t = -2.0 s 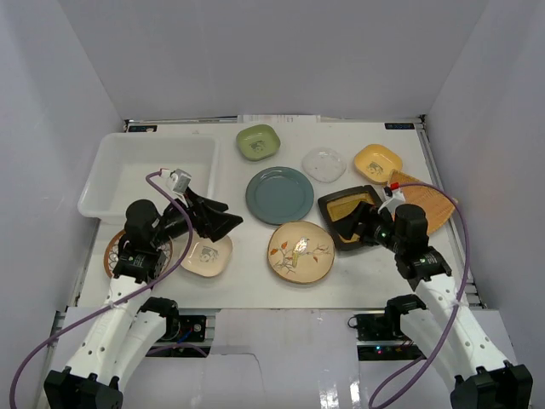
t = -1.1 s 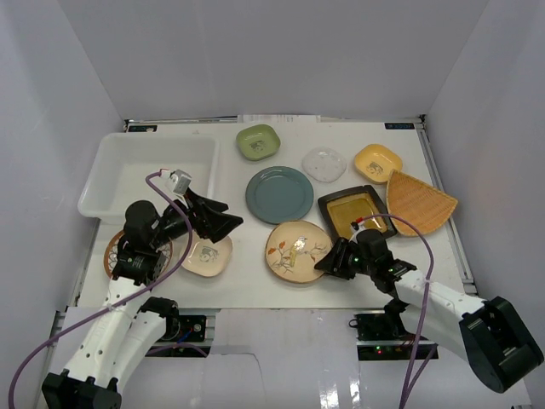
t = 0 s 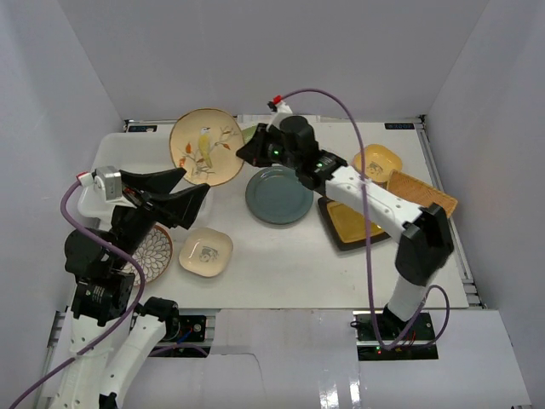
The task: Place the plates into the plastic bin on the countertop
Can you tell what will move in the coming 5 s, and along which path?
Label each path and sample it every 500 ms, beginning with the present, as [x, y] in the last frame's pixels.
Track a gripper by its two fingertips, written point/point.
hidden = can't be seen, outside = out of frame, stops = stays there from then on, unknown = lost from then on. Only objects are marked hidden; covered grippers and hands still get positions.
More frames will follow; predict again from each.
beige bird plate: [207, 147] [156, 163] [165, 172] [173, 185] [176, 191] [175, 192] [175, 192] [175, 192] [176, 186] [177, 181] [177, 181]
brown-rimmed petal pattern plate: [138, 255] [138, 255] [138, 255] [138, 255] [138, 255] [138, 255] [138, 255] [138, 255] [139, 243] [135, 228] [136, 230]
white plastic bin: [150, 178] [150, 178] [150, 178] [151, 179] [152, 179] [152, 179] [152, 179] [152, 179] [155, 171] [158, 164] [158, 164]
robot's left gripper: [185, 167]/[207, 181] [180, 169]/[205, 178] [179, 177]/[205, 178] [163, 186]/[187, 176] [170, 211]/[172, 209] [136, 258]/[139, 249] [111, 287]/[117, 259] [118, 288]/[127, 262] [122, 278]/[124, 271] [118, 255]/[118, 255] [115, 251]/[115, 251]
robot's right gripper: [237, 153]/[237, 153] [184, 169]/[185, 169] [173, 166]/[184, 165] [176, 172]/[185, 170] [236, 208]/[236, 208] [262, 234]/[264, 233] [269, 231]/[271, 229] [269, 233]/[271, 231] [269, 227]/[271, 225] [260, 225]/[262, 222] [254, 221]/[257, 218]

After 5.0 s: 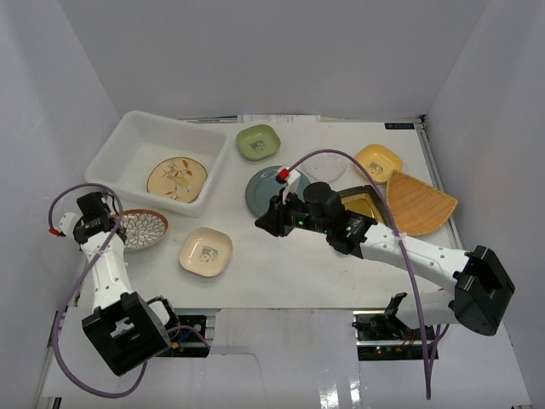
beige bird plate: [177, 181] [177, 181] [177, 181] [177, 181] [177, 181] [177, 181] [174, 185] [174, 187] [174, 188] [176, 205] [183, 198]
brown-rimmed petal pattern plate: [136, 229] [134, 233] [107, 176] [144, 144] [169, 155] [179, 167] [178, 175] [174, 180] [173, 182] [174, 199] [182, 193]
cream square dish: [206, 252] [206, 252] [206, 252] [206, 252] [206, 252] [206, 252] [206, 252] [206, 252] [206, 253] [210, 264] [210, 264]
white plastic bin: [158, 164] [158, 164] [158, 164] [158, 164] [158, 164] [158, 164] [156, 168] [155, 169] [155, 170] [153, 187] [160, 183]
robot's left gripper: [115, 249]/[115, 249] [110, 249]/[110, 249] [90, 206]/[90, 206] [117, 163]/[117, 163] [146, 169]/[146, 169] [156, 181]/[156, 181] [146, 181]/[161, 161] [127, 188]/[144, 168] [122, 210]/[133, 195] [127, 231]/[138, 214] [145, 204]/[163, 184]
robot's right gripper: [255, 222]/[258, 220] [254, 220]/[257, 217] [256, 218]/[259, 215] [261, 219]/[264, 216] [277, 236]/[280, 233] [281, 235]/[284, 232] [286, 231]/[290, 228] [295, 219]/[300, 216] [293, 225]/[297, 223] [289, 230]/[296, 226] [308, 222]/[322, 220]

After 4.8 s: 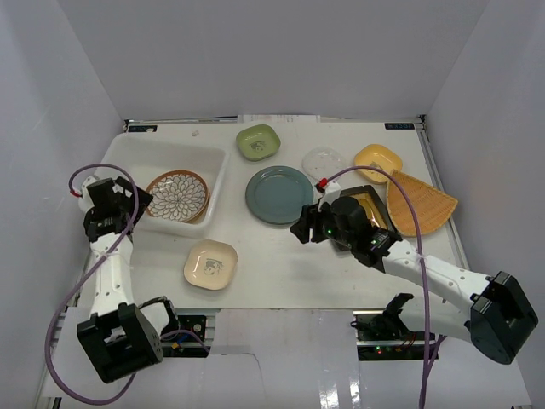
beige bird plate: [179, 201] [193, 190] [204, 182] stops
brown-rimmed petal pattern plate: [177, 196] [193, 185] [204, 177] stops
black and amber square plate: [356, 217] [356, 217] [356, 217] [350, 206] [340, 203] [320, 191] [304, 192] [266, 176] [209, 151] [194, 163] [196, 172]
white plastic bin: [156, 185] [168, 177] [177, 172] stops
robot's left gripper: [132, 218]/[148, 195] [179, 186]/[202, 178] [170, 209]/[195, 197] [192, 194]/[214, 187] [221, 198]/[238, 194] [242, 189]/[257, 187] [266, 194]/[275, 192] [263, 191]/[263, 191] [183, 155]/[183, 155] [175, 174]/[175, 174] [177, 179]/[180, 175]
robot's right gripper: [291, 228]/[305, 223] [349, 224]/[365, 232] [358, 234]/[374, 250] [357, 228]/[358, 229] [361, 226]/[361, 226] [347, 203]/[347, 203] [331, 202]/[331, 202] [323, 196]/[325, 200] [318, 193]/[325, 197] [299, 203]/[310, 209] [296, 201]/[306, 208]

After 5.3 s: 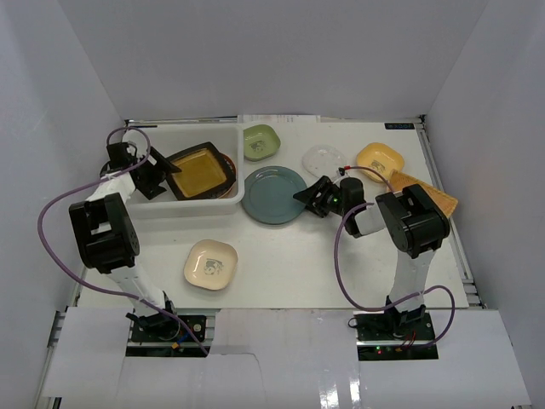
teal round plate: [274, 195] [280, 203] [299, 201] [289, 201] [274, 194] [210, 149] [194, 157] [194, 166] stops
robot's left gripper: [165, 188]/[179, 170] [156, 177]/[174, 161] [218, 179]/[236, 175] [247, 197]/[263, 194] [260, 188]/[260, 188] [178, 147]/[178, 147] [171, 161]/[171, 161] [165, 179]/[177, 162] [149, 183]/[168, 165] [186, 163]/[210, 157] [213, 189]/[237, 196]
robot's right gripper: [295, 195]/[302, 202] [304, 208]/[305, 209] [326, 205]/[326, 205] [317, 199]/[317, 199] [313, 197]/[317, 203] [316, 199]/[327, 203] [323, 206]/[338, 208] [330, 206]/[348, 207] [349, 195]/[376, 200] [378, 218]/[402, 219] [389, 217]/[402, 216]

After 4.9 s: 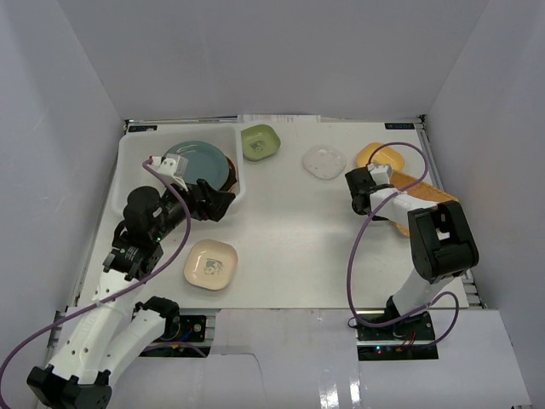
fan-shaped wicker plate: [419, 204] [426, 206] [372, 175] [274, 150] [190, 154] [199, 165] [203, 170] stops
cream square dish: [210, 264] [210, 264] [210, 264] [210, 264] [210, 264] [210, 264] [210, 264] [210, 264] [239, 241] [208, 158] [205, 162]
robot's left gripper: [210, 187]/[233, 193] [217, 195]/[241, 204] [211, 194]/[236, 202] [170, 183]/[199, 181] [115, 185]/[139, 182] [130, 182]/[156, 178] [170, 190]/[198, 186] [178, 193]/[205, 189] [173, 192]/[201, 188] [161, 192]/[188, 186] [164, 191]/[192, 185]
robot's right gripper: [391, 216]/[397, 216] [395, 222]/[398, 221] [366, 207]/[367, 207] [249, 150]/[250, 150] [191, 174]/[191, 173] [199, 181]/[207, 158] [237, 233]/[256, 220] [228, 257]/[242, 253] [263, 234]/[263, 234] [229, 137]/[229, 137] [233, 143]/[249, 140]

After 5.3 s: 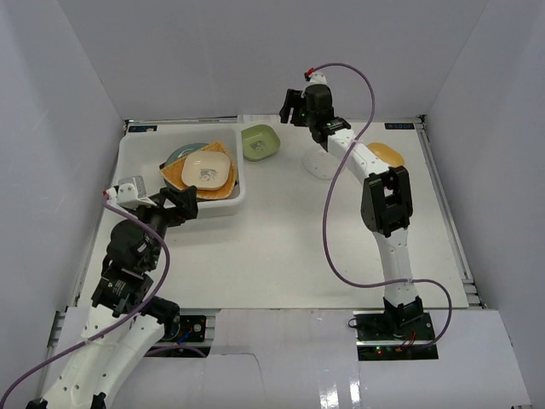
green square dish: [258, 142] [258, 142] [252, 130] [227, 123] [205, 164] stops
yellow square dish: [380, 162] [380, 162] [380, 162] [380, 162] [380, 162] [380, 162] [380, 161] [335, 139] [253, 131] [201, 163] [207, 167]
robot's right gripper: [280, 113]/[298, 115] [276, 143]/[284, 145] [294, 123]/[294, 123] [239, 133]/[239, 133] [221, 150]/[230, 150] [297, 146]/[314, 151] [384, 172]/[398, 184] [395, 150]/[395, 150] [254, 133]/[254, 133] [220, 165]/[235, 168] [287, 147]/[309, 155]

